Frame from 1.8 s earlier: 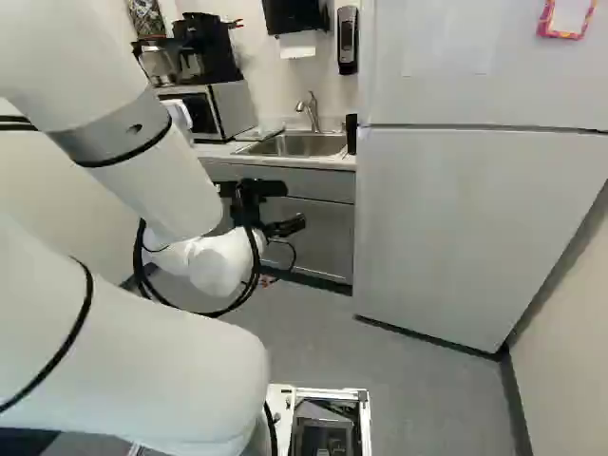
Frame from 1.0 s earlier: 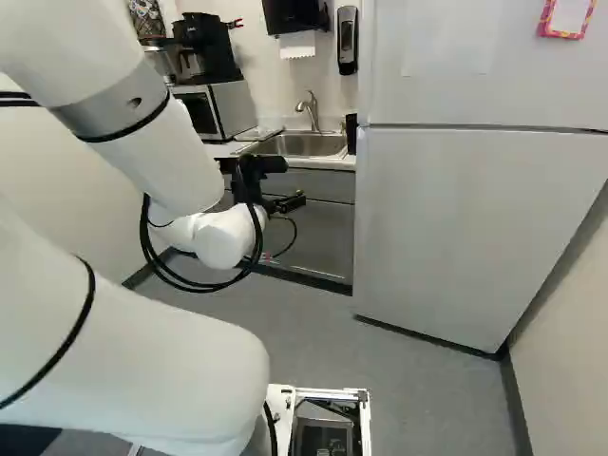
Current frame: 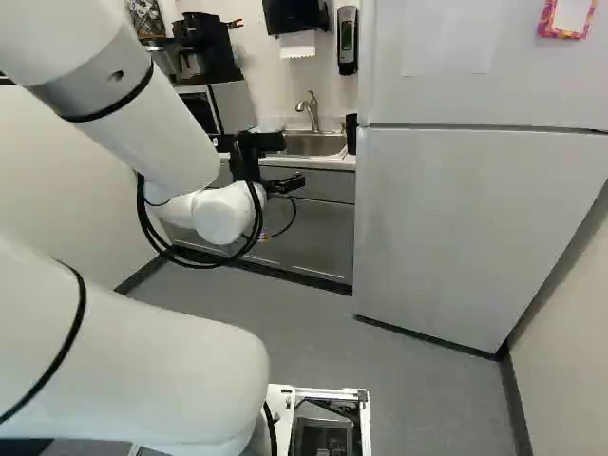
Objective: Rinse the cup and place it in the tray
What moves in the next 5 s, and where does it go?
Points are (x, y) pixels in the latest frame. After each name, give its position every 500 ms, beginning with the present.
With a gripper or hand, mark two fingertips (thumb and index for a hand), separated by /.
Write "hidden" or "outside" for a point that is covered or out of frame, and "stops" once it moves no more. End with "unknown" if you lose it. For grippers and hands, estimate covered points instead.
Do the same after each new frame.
black robot gripper: (259, 179)/(303, 180) (258, 169)/(302, 170) (257, 160)/(300, 161) (255, 148)/(298, 149) (254, 140)/(298, 141) (254, 132)/(297, 133) (254, 126)/(297, 127) (254, 121)/(297, 122) (253, 116)/(297, 117) (252, 109)/(296, 110) (252, 101)/(296, 102)

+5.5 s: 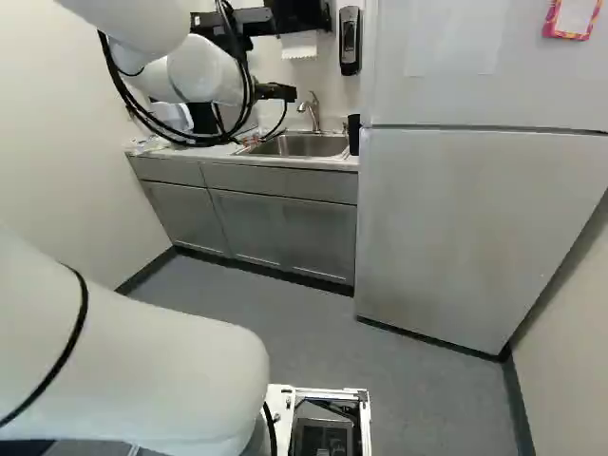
dark blue cup: (355, 135) (359, 136) (364, 137) (372, 139) (377, 141) (367, 143) (360, 144) (364, 147) (373, 148) (365, 149) (360, 150)
metal faucet handle: (314, 98) (316, 98) (318, 99) (321, 99) (321, 100) (304, 101) (292, 102) (288, 103) (289, 104) (274, 105) (261, 105)

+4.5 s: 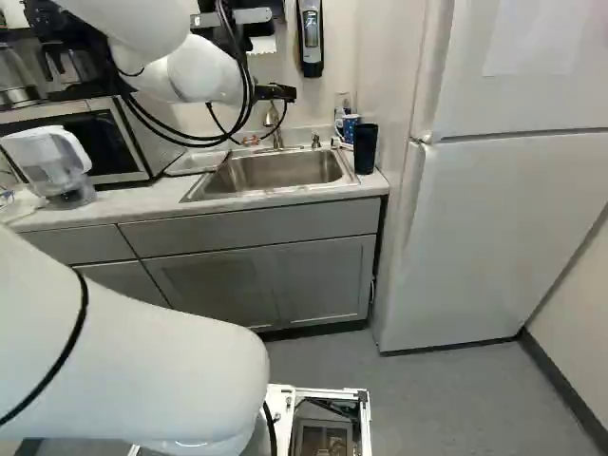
metal faucet handle: (274, 105) (261, 105) stops

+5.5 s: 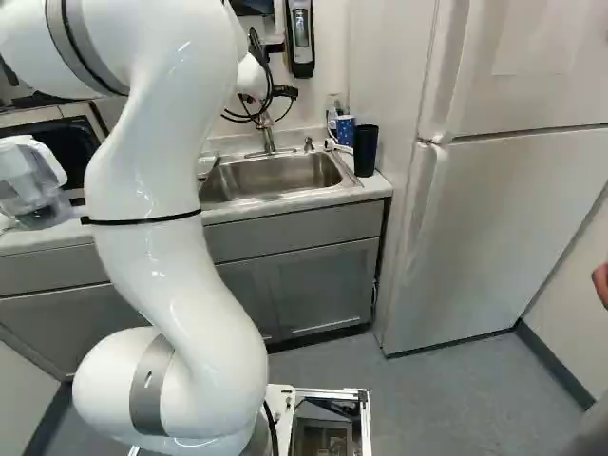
black robot gripper: (257, 93)/(297, 94) (258, 96)/(298, 97) (259, 98)/(299, 99) (260, 96)/(300, 97) (261, 95)/(301, 96) (261, 94)/(301, 95) (259, 93)/(299, 94) (256, 92)/(296, 93) (249, 93)/(290, 94) (241, 95)/(285, 97) (234, 103)/(282, 105)
human hand: (606, 290)/(606, 307) (606, 293)/(606, 314) (605, 294)/(605, 314) (605, 295)/(605, 315) (605, 296)/(605, 316) (605, 297)/(605, 317) (606, 297)/(606, 318) (606, 299)/(606, 320) stops

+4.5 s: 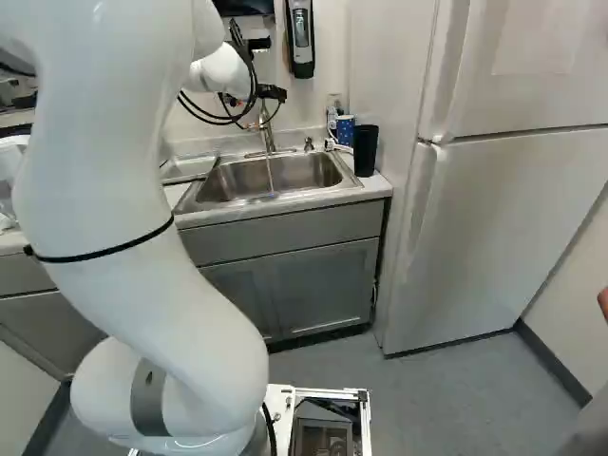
black robot gripper: (241, 95)/(285, 97) (234, 103)/(282, 105) (236, 114)/(288, 115) (238, 126)/(293, 125) (244, 130)/(301, 129) (256, 130)/(313, 130) (271, 132)/(326, 134) (285, 136)/(338, 139) (299, 140)/(350, 145) (307, 137)/(357, 146) (312, 129)/(359, 146)
human hand: (606, 304)/(606, 319) (606, 304)/(606, 318) (606, 303)/(606, 321) (606, 302)/(606, 323) (606, 303)/(606, 324) (605, 308)/(606, 328) (604, 311)/(606, 331) (604, 313)/(606, 333) (603, 314)/(606, 334) (601, 314)/(606, 336) (597, 314)/(605, 338)

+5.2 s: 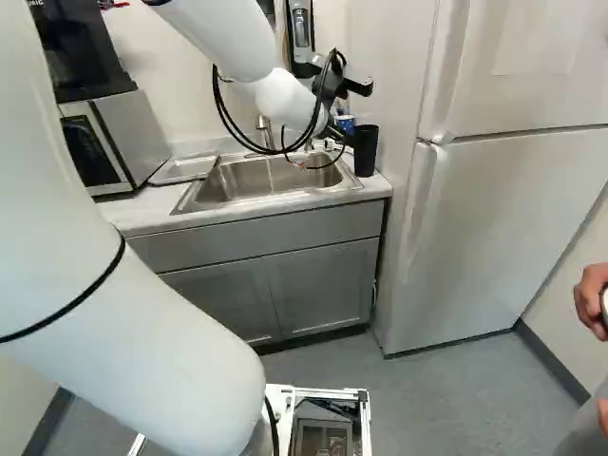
black robot gripper: (314, 126)/(359, 147) (326, 130)/(363, 158) (332, 136)/(369, 166) (334, 145)/(375, 166) (334, 149)/(378, 163) (336, 148)/(379, 161) (341, 147)/(380, 157) (348, 147)/(379, 154) stops

